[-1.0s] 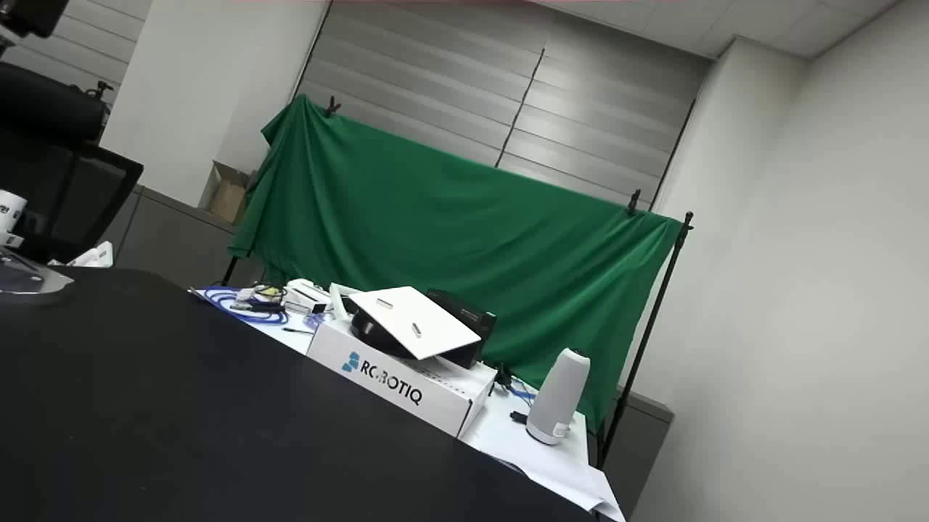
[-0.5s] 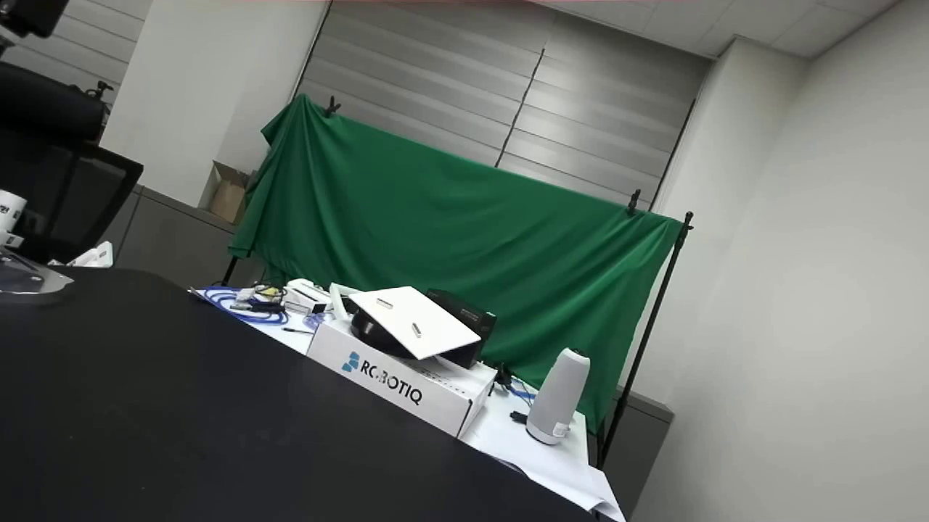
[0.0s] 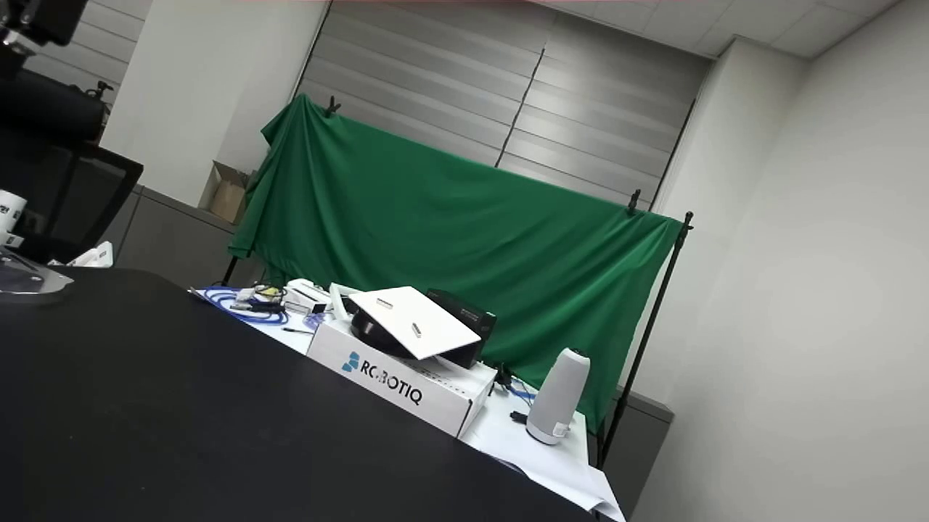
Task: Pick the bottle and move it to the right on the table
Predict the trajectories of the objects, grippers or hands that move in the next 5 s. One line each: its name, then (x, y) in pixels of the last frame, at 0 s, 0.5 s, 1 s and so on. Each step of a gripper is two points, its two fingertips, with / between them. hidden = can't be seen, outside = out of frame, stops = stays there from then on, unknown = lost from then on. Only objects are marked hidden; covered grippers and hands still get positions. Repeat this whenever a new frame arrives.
black two-finger Robotiq gripper: (0, 43)/(4, 77) (2, 112)/(93, 141) (29, 146)/(116, 173) (2, 172)/(64, 193) (0, 189)/(38, 211) (0, 196)/(30, 217) (0, 212)/(12, 232) outside outside outside outside

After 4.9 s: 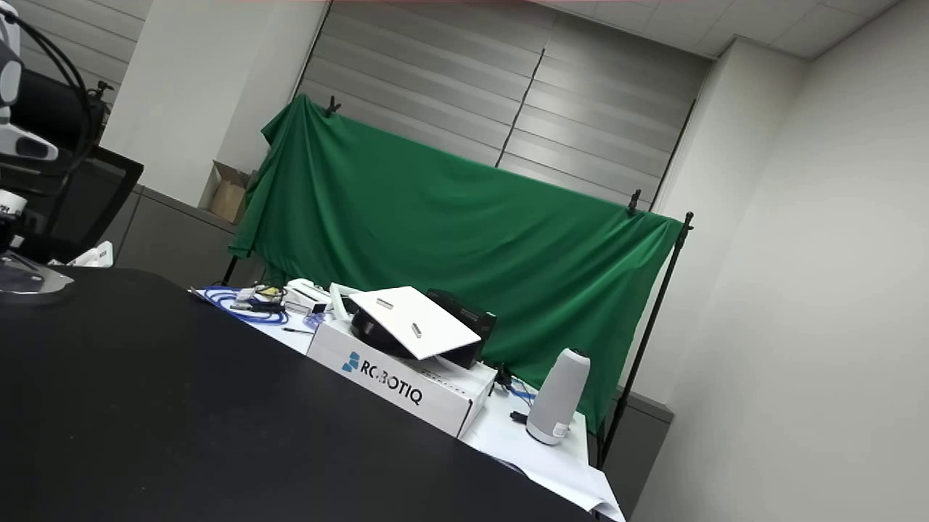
brown bottle with green label: hidden (33, 286) (137, 279) (219, 308) (269, 353) (296, 412) (256, 457) (216, 499) (193, 517) (205, 519) (206, 519)
black two-finger Robotiq gripper: outside (3, 248)/(64, 255) (102, 239)/(163, 242) (187, 262)/(246, 266) (244, 304)/(295, 315) (276, 357)/(322, 378) (241, 400)/(282, 424) (206, 438)/(239, 467) (180, 492)/(215, 516) (180, 465)/(240, 521) (191, 367)/(268, 405)

